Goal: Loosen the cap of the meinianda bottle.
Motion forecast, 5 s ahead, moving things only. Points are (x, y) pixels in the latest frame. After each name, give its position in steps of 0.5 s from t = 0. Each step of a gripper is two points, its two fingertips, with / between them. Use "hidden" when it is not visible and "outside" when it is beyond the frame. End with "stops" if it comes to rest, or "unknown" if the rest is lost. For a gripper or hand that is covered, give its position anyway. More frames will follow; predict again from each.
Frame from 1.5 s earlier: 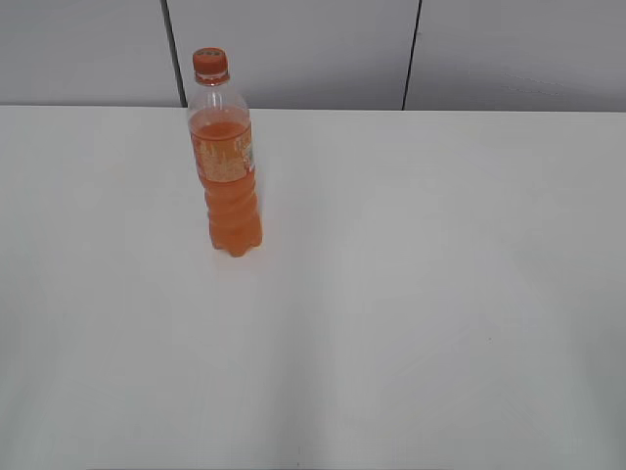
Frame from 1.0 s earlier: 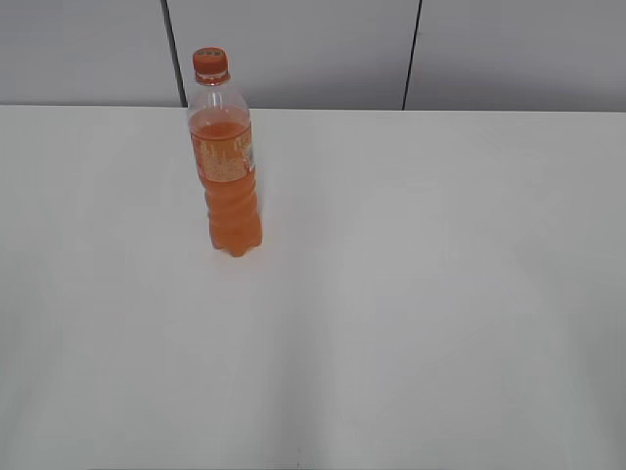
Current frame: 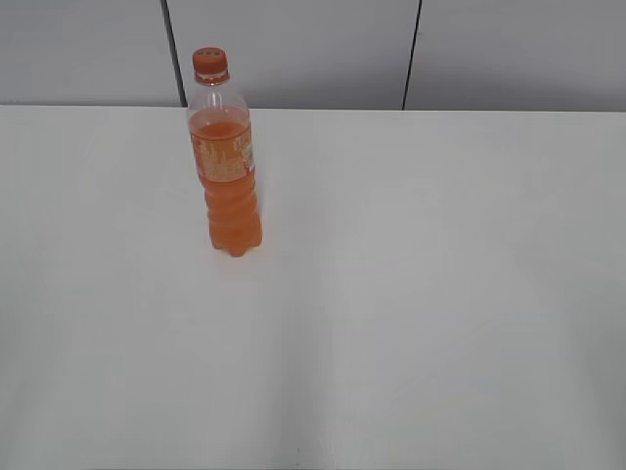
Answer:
robot's left gripper: outside outside outside outside outside (85, 128)/(127, 144) (158, 189)/(192, 210) (160, 222)/(201, 245) (181, 184)/(222, 207) (207, 167)/(248, 189) (216, 154)/(255, 176)

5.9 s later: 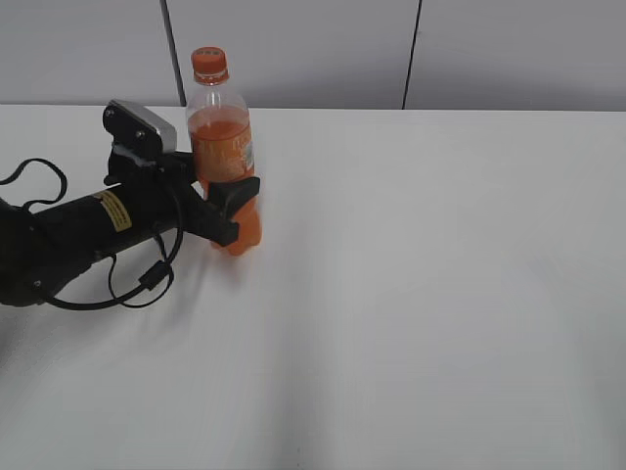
orange soda bottle: (225, 163) (257, 182) (324, 224) (366, 253) (370, 264) stops
orange bottle cap: (210, 62) (244, 80) (323, 118) (373, 149) (381, 162) stops
robot's left gripper: (225, 158)/(251, 173) (262, 172)/(284, 194) (333, 215)/(352, 244) (375, 244)/(394, 279) (376, 256)/(393, 292) stops
robot's right gripper: outside outside outside outside outside outside outside (489, 99)/(533, 91) (360, 163)/(402, 149) (359, 176)/(396, 163) (373, 179)/(387, 156)

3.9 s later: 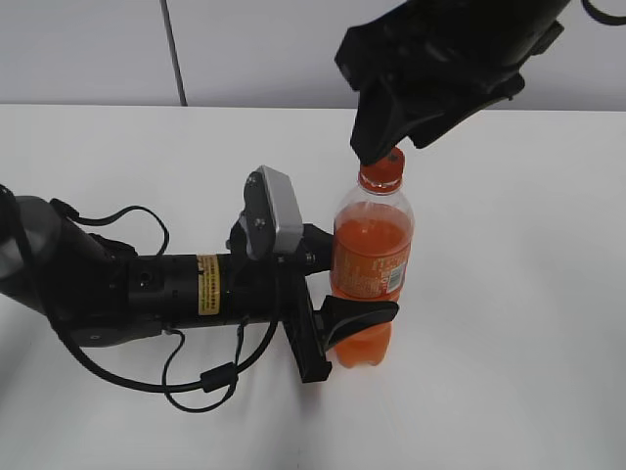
orange bottle cap: (381, 163) (381, 162) (381, 162) (380, 162) (360, 120) (401, 80) (595, 13) (588, 101) (561, 203) (542, 244) (529, 253)
robot's right gripper: (363, 156)/(406, 142) (357, 177)/(397, 162) (369, 178)/(390, 160) (388, 182)/(373, 151) (369, 138)/(358, 106) (383, 85)/(414, 76) (579, 15)/(611, 11) (617, 146)/outside (547, 230)/(570, 229) (530, 250)/(551, 250) (516, 249)/(561, 250)

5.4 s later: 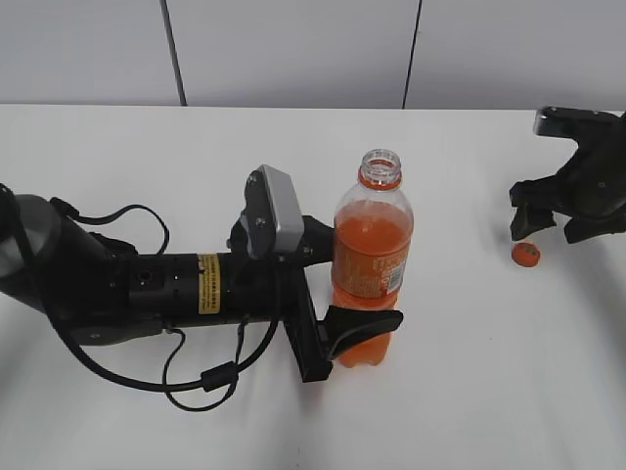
robot's left gripper: (375, 252)/(397, 298) (361, 250)/(381, 302) (273, 252)/(287, 302) (137, 192)/(175, 220) (53, 96)/(103, 110) outside/(33, 61) outside outside outside outside outside
robot's right gripper: (517, 239)/(562, 240) (525, 210)/(572, 211) (535, 182)/(583, 182) (567, 134)/(619, 126) (607, 74)/outside outside outside outside outside outside outside

